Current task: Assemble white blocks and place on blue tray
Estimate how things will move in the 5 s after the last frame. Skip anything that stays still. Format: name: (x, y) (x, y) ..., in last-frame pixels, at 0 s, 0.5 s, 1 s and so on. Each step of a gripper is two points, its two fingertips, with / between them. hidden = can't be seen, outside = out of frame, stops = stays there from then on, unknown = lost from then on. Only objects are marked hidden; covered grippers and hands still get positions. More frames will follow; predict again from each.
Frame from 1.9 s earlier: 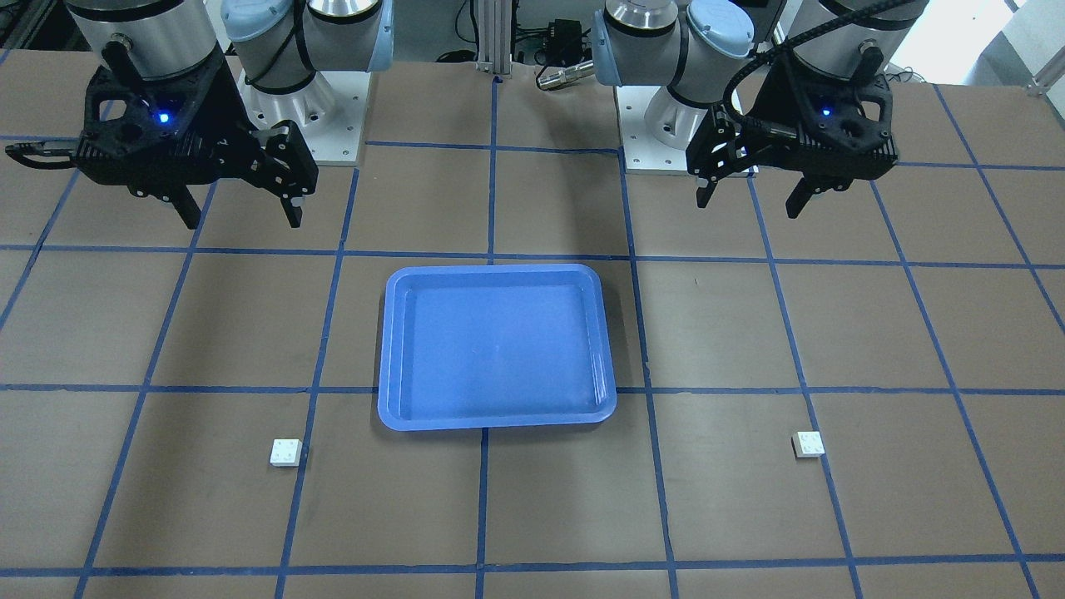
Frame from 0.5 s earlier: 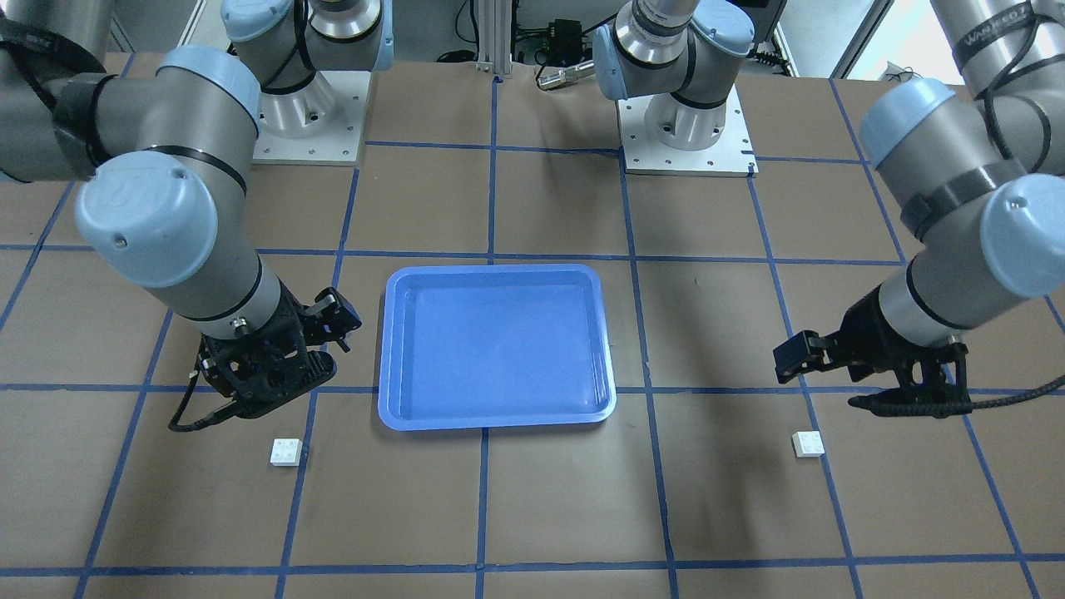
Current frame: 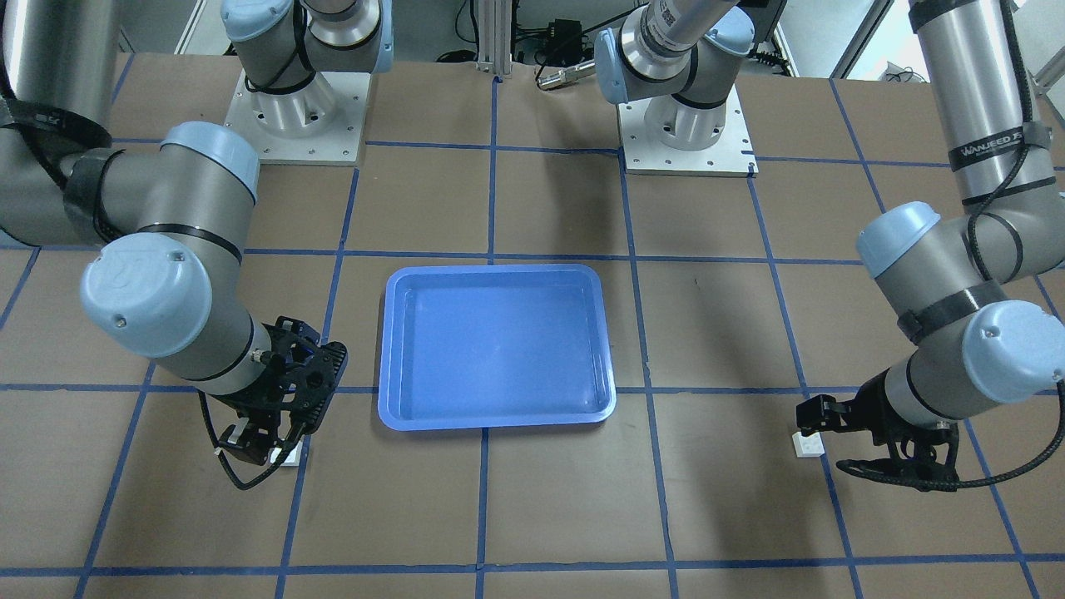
small white block: (286, 451) (286, 451) (286, 451) (286, 451) (286, 451) (286, 451) (287, 449) (288, 448) (303, 408) (367, 337) (410, 322)
small white block: (807, 444) (807, 444) (807, 444) (783, 437) (741, 424) (698, 411) (619, 390) (534, 368) (512, 353) stops
robot's left gripper: (869, 438)/(804, 430) (846, 450)/(789, 442) (831, 446)/(784, 440) (819, 446)/(794, 443) (803, 436)/(781, 436) (713, 409)/(692, 417) (613, 378)/(598, 395) (534, 355)/(528, 377) (508, 337)/(506, 359) (507, 333)/(505, 353) (521, 334)/(518, 358)
robot's right gripper: (315, 373)/(283, 440) (265, 414)/(244, 485) (251, 416)/(235, 483) (278, 408)/(261, 471) (285, 410)/(269, 472) (288, 415)/(272, 474) (291, 426)/(281, 467) (290, 437)/(284, 460) (301, 406)/(295, 431) (367, 321)/(364, 342) (435, 300)/(433, 320)

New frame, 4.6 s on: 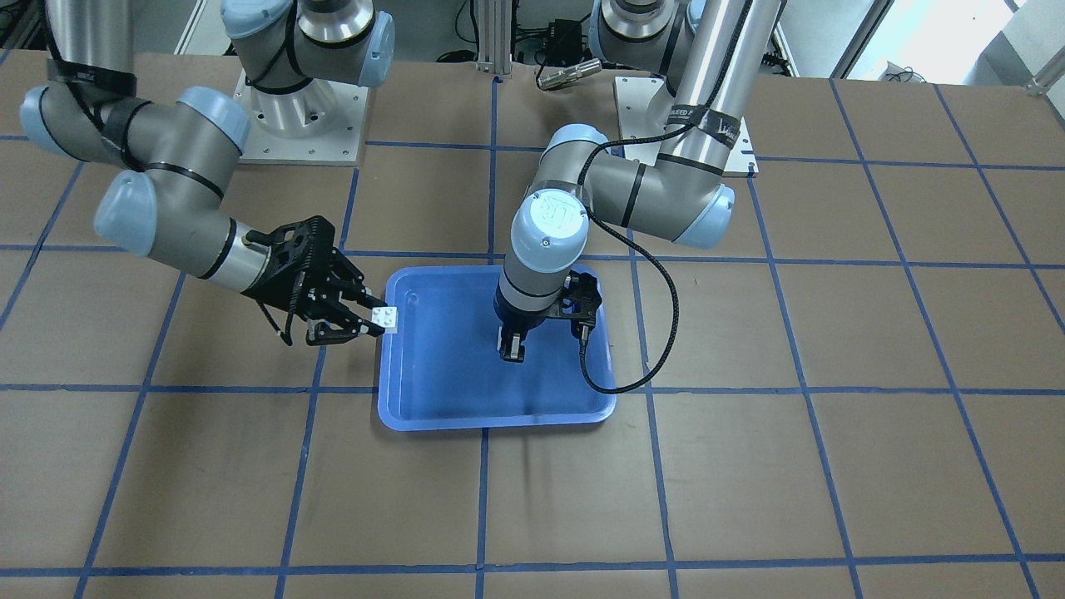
small white block: (384, 318) (419, 324) (453, 330) (481, 337) (493, 347) (497, 348) (500, 349) (500, 352) stops
small white block: (509, 343) (515, 346) (520, 350) (524, 353) (524, 353) (524, 353) (524, 353) (523, 355) stops
robot's left gripper: (507, 332)/(505, 352) (524, 330)/(521, 363) (526, 329)/(523, 368) (560, 351)/(556, 383) (564, 378)/(563, 384) (555, 378)/(555, 379) (552, 372)/(552, 372) (551, 371)/(551, 371) stops
robot's right gripper: (383, 312)/(381, 333) (449, 299)/(447, 319) (475, 312)/(472, 332) (481, 328)/(478, 347) (495, 338)/(492, 358) (498, 340)/(495, 360) (499, 338)/(497, 358) (504, 341)/(501, 360) (504, 340)/(501, 361) (503, 325)/(492, 375) (495, 318)/(476, 371)

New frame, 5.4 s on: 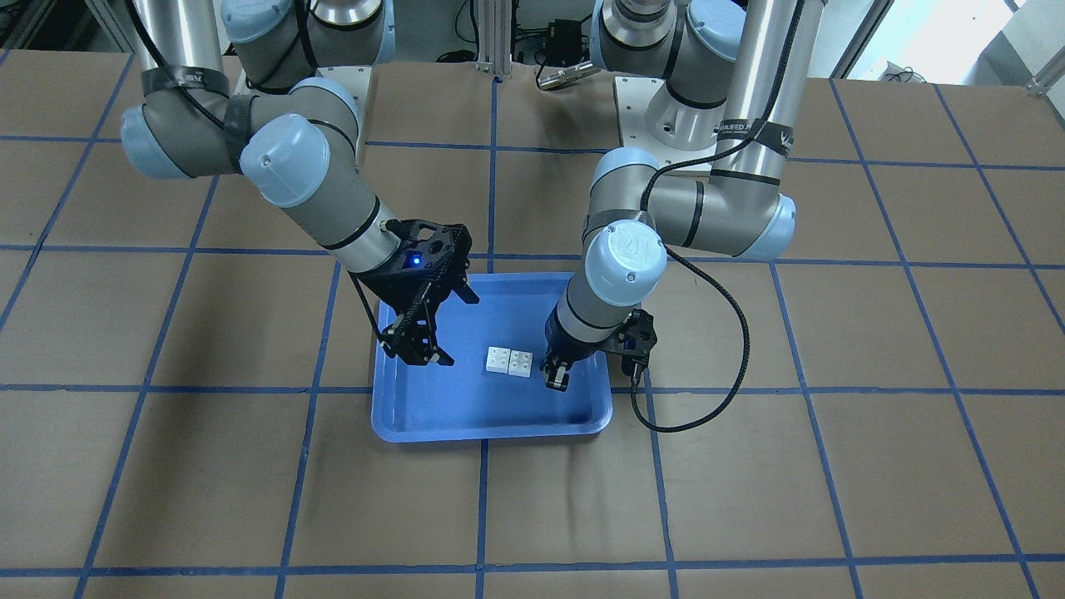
robot's left gripper: (545, 369)/(545, 369) (543, 370)/(543, 370) (537, 367)/(537, 367) (536, 366)/(536, 366) (532, 363)/(532, 364) (535, 368)/(535, 369) (572, 368)/(570, 373) (623, 338)/(603, 360) (650, 298)/(591, 317) (690, 280)/(623, 281) (757, 233)/(686, 230)
robot's right gripper: (476, 304)/(452, 361) (443, 274)/(410, 341) (389, 190)/(338, 257) (330, 141)/(248, 184) (335, 161)/(246, 189) (336, 187)/(241, 202) (306, 211)/(212, 216) (287, 218)/(197, 213) stops

